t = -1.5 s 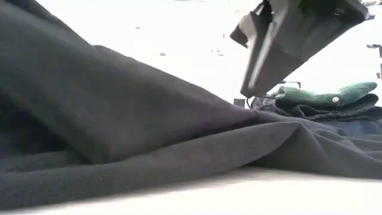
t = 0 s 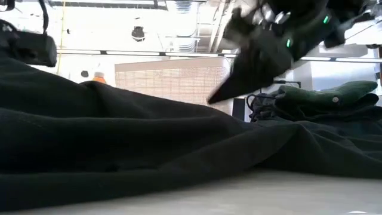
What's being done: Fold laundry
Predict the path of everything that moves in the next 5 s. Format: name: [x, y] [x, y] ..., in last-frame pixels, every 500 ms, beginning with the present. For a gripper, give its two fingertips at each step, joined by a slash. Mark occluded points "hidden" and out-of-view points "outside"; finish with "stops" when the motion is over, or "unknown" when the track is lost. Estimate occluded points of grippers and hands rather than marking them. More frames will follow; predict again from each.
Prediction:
black garment: [155, 142] [159, 140] [162, 138] [165, 139] [166, 142] [167, 145] [172, 151] stops
left gripper: [1, 75]/[6, 75] [12, 80]/[17, 80] [22, 86]/[28, 85] [29, 90]/[35, 88] outside outside outside outside outside outside outside
right gripper: [208, 101]/[210, 104] [206, 106]/[208, 109] [204, 111]/[206, 114] [206, 112]/[209, 115] [215, 109]/[218, 112] [223, 106]/[227, 109] [265, 125]/[269, 128] [273, 122]/[278, 126] [270, 102]/[273, 106] [269, 99]/[272, 103] [268, 98]/[272, 102]

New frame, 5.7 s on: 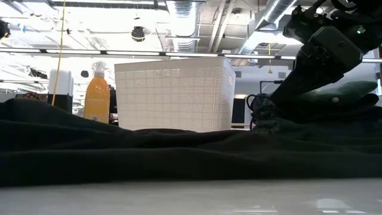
black garment: [172, 151] [153, 134] [156, 136] [168, 146] [169, 147] [170, 148] [170, 148] [170, 148] [171, 148] [170, 140] [171, 145]
left gripper: outside [35, 25]/[43, 24] [40, 70]/[48, 69] outside outside outside outside outside outside outside outside
right gripper: [268, 98]/[272, 102] [265, 92]/[269, 97] [262, 84]/[266, 89] [263, 88]/[267, 93] [267, 100]/[272, 105] [262, 105]/[268, 110] [253, 102]/[257, 107] [271, 115]/[277, 119] [320, 145]/[328, 148] [344, 145]/[351, 147] [343, 99]/[349, 101]

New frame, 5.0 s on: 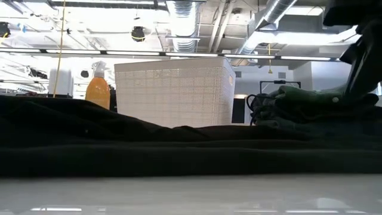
black garment: [171, 145] [171, 145] [171, 145] [166, 132] [159, 117] [157, 110] [156, 114] [155, 115] [155, 115] [155, 115] [161, 104]
left gripper: outside outside [42, 107]/[67, 106] outside outside outside [75, 23]/[84, 20] [75, 25]/[83, 23] [74, 25]/[82, 23] [72, 26]/[81, 23] outside
right gripper: [343, 99]/[349, 101] [333, 97]/[339, 100] [323, 95]/[329, 99] [327, 98]/[333, 101] [335, 101]/[342, 103] [347, 104]/[355, 105] outside outside outside outside outside

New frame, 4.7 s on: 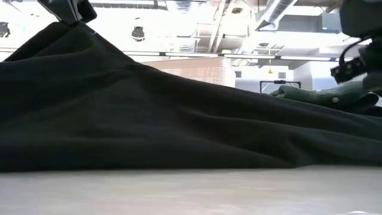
black garment: [155, 115] [164, 97] [164, 94] [154, 110] [149, 125] [161, 134] [161, 134] [161, 134] [161, 134] [159, 131] [155, 127]
left gripper: [72, 26]/[80, 23] outside outside outside [63, 46]/[69, 47] [34, 49]/[47, 53] [17, 86]/[29, 86] [7, 104]/[18, 103] [11, 97]/[19, 96] [35, 83]/[41, 82] [74, 64]/[79, 64]
right gripper: outside outside outside outside [358, 115]/[367, 114] [355, 87]/[362, 87] [327, 46]/[333, 47] [312, 21]/[316, 24] stops

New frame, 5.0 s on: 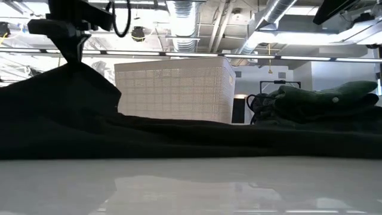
black garment: [155, 127] [162, 132] [167, 136] [167, 136] [181, 133] [198, 129] [214, 125] [229, 112] [220, 109] [191, 109] [146, 122]
left gripper: [74, 64]/[79, 64] outside outside outside outside outside [217, 100]/[226, 89] [257, 101]/[262, 94] [169, 50]/[173, 46] [81, 18]/[84, 14] [59, 10]/[63, 7]
right gripper: [313, 21]/[318, 24] [322, 17]/[326, 20] [329, 13]/[333, 16] outside outside outside outside outside outside outside [98, 24]/[156, 47]

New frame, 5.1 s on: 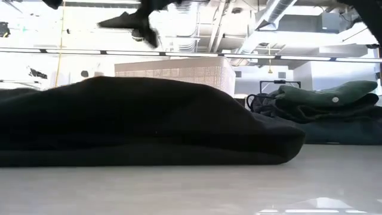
black garment: [137, 124] [137, 124] [137, 124] [137, 124] [137, 124] [135, 122] [127, 121] [131, 135] [131, 135] [131, 136] [126, 134]
left gripper: [55, 9]/[58, 6] [59, 44]/[64, 41] [50, 77]/[60, 76] [37, 102]/[57, 100] [17, 109]/[48, 105] [1, 110]/[10, 109] outside outside outside [15, 113]/[27, 112] [32, 112]/[41, 111]
right gripper: [98, 24]/[156, 47] [192, 25]/[207, 57] [225, 59]/[230, 84] [237, 85]/[240, 102] [242, 87]/[243, 104] [247, 99]/[248, 113] [246, 104]/[248, 115] [244, 116]/[249, 121] [244, 116]/[249, 121] [244, 115]/[249, 121] [237, 109]/[248, 117]

